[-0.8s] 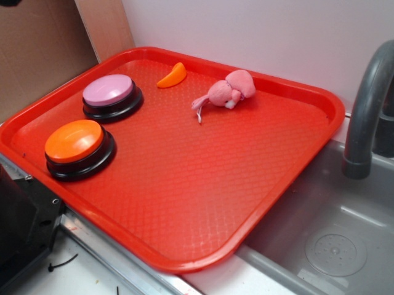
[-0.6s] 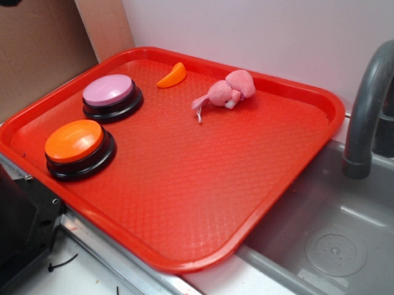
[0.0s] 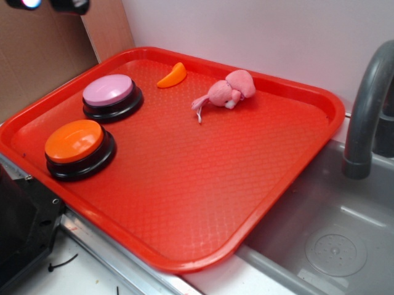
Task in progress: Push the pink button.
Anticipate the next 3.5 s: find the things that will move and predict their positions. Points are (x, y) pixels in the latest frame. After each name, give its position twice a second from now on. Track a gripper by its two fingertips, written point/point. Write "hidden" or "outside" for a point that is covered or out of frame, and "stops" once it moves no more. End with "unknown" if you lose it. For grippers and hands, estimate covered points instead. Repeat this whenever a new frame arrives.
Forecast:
robot's right gripper: (40, 9)/(79, 13) (84, 54)/(120, 49) (98, 78)/(133, 78) (98, 82)/(133, 84) (91, 77)/(126, 79) (84, 67)/(120, 69) (78, 53)/(115, 54) (73, 41)/(111, 42)

